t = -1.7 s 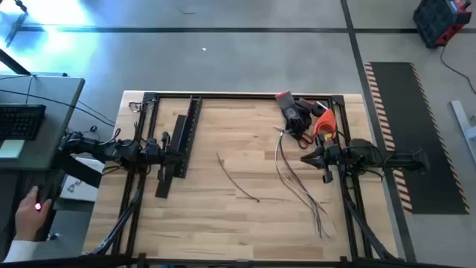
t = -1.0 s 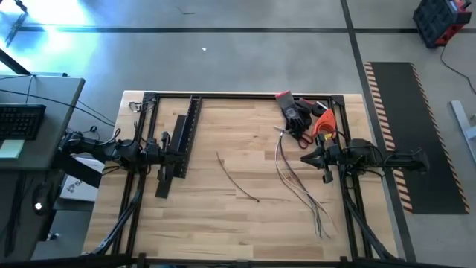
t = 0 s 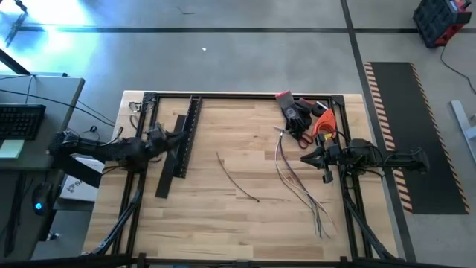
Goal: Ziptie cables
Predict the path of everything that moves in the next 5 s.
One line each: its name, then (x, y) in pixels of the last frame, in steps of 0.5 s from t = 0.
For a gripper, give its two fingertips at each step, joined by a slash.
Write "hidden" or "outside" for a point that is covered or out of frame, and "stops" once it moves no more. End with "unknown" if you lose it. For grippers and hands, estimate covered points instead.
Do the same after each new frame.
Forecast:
black slotted cable duct: (188, 137) (188, 137) (188, 136) (190, 137) (217, 122) (229, 120) stops
robot's left gripper: (187, 131)/(187, 131) (192, 122)/(197, 126) (194, 126)/(200, 129) (198, 131)/(199, 132) (226, 119)/(226, 119) (241, 128)/(241, 128) (239, 122)/(240, 125) (239, 122)/(240, 130) (232, 168)/(233, 176) (229, 188)/(230, 197) (228, 191)/(229, 200)

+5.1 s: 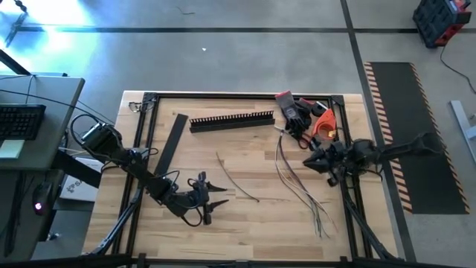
bundle of coloured cables: (300, 186) (300, 186) (300, 186) (297, 184) (295, 183) (281, 173) (264, 163) (261, 161) (258, 157) (257, 154) (250, 151)
robot's left gripper: (228, 191)/(229, 199) (227, 191)/(229, 199) (225, 195)/(227, 204) (225, 197)/(226, 206) (225, 197)/(226, 206) (229, 198)/(229, 207) (249, 169)/(251, 183) (256, 135)/(264, 145) (255, 132)/(263, 141) (252, 130)/(262, 139) (245, 121)/(254, 127)
robot's right gripper: (301, 163)/(300, 162) (271, 134)/(272, 132) (280, 140)/(279, 134) (282, 136)/(279, 131) (282, 136)/(281, 136) (274, 125)/(274, 125) (269, 122)/(269, 122) (267, 121)/(267, 121) (267, 126)/(267, 126) (268, 127)/(268, 127) (270, 132)/(270, 132)

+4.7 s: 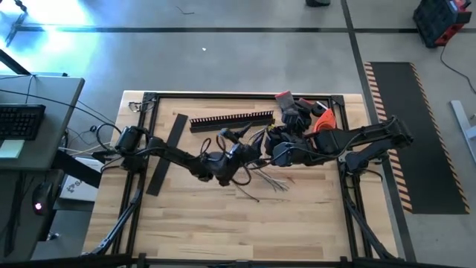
bundle of coloured cables: (257, 153) (246, 150) (235, 147) (238, 162) (240, 180) (235, 183) (225, 183) (220, 180) (225, 175) (230, 169) (233, 163)
robot's left gripper: (253, 123)/(263, 132) (242, 123)/(248, 128) (221, 134)/(225, 137) (211, 166)/(214, 169) (210, 180)/(213, 184) (211, 182)/(214, 186) (193, 178)/(198, 188) (178, 190)/(180, 200) (202, 174)/(206, 182) (224, 156)/(228, 165) (233, 139)/(240, 150)
robot's right gripper: (268, 128)/(268, 128) (272, 135)/(272, 135) (283, 136)/(283, 136) (282, 145)/(282, 145) (278, 156)/(278, 156) (270, 155)/(270, 155) (228, 159)/(228, 159) (234, 158)/(234, 158) (232, 151)/(232, 151) (247, 120)/(247, 120) (246, 121)/(246, 121)

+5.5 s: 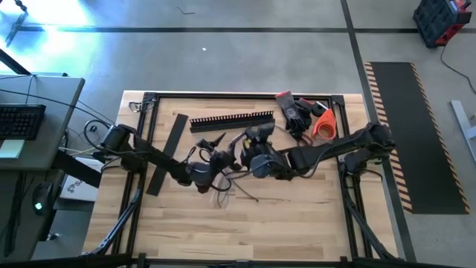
bundle of coloured cables: (228, 162) (225, 162) (223, 167) (222, 171) (224, 171) (221, 166) (221, 171) (221, 174) (221, 176) (221, 179) (221, 182)
robot's left gripper: (226, 133)/(234, 139) (215, 149)/(223, 155) (213, 159)/(220, 166) (223, 166)/(229, 175) (237, 151)/(245, 162) (226, 138)/(237, 146) (222, 139)/(228, 143) (225, 154)/(225, 155) (227, 175)/(227, 175) (205, 179)/(205, 179) (202, 193)/(202, 194)
robot's right gripper: (247, 131)/(247, 131) (258, 145)/(258, 145) (262, 151)/(262, 151) (257, 150)/(257, 150) (249, 143)/(249, 143) (250, 149)/(250, 149) (253, 164)/(253, 164) (264, 166)/(264, 166) (266, 162)/(266, 162) (261, 159)/(261, 159) (267, 157)/(267, 157)

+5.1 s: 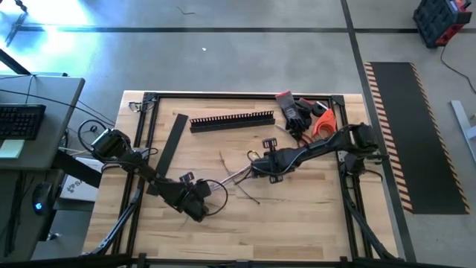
thin zip tie: (235, 182) (232, 182) (232, 182) (232, 182) (231, 182) (228, 176) (227, 172) (227, 172) (227, 172) (226, 170) (224, 167)
robot's left gripper: (201, 194)/(202, 195) (187, 186)/(189, 192) (164, 172)/(167, 178) (202, 169)/(203, 173) (219, 188)/(220, 191) (228, 195)/(229, 201) (233, 189)/(234, 195) (235, 194)/(235, 200) stops
robot's right gripper: (268, 157)/(268, 157) (271, 163)/(270, 156) (264, 173)/(263, 166) (251, 208)/(250, 200) (249, 209)/(249, 204) (245, 198)/(245, 198) (239, 194)/(239, 194) (242, 198)/(242, 198) (242, 202)/(240, 194) (239, 198)/(238, 192) (238, 190)/(237, 188)

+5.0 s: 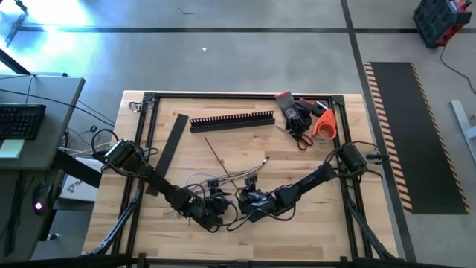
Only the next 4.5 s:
thin zip tie: (224, 167) (222, 166) (223, 166) (224, 167) (225, 168) (227, 170) (228, 172) (229, 173) (234, 179) (235, 184)
robot's left gripper: (231, 194)/(232, 200) (231, 188)/(232, 193) (234, 180)/(235, 185) (235, 183)/(235, 185) (234, 188)/(234, 188) (226, 194)/(226, 194) (226, 198)/(226, 198) (228, 199)/(228, 199) (231, 195)/(231, 195) (232, 203)/(232, 203)
robot's right gripper: (238, 190)/(237, 188) (237, 187)/(237, 187) (236, 189)/(236, 189) (236, 190)/(236, 190) (240, 195)/(240, 195) (232, 185)/(233, 180) (226, 160)/(229, 152) (225, 157)/(226, 155) (224, 160)/(224, 160) (225, 164)/(225, 164)

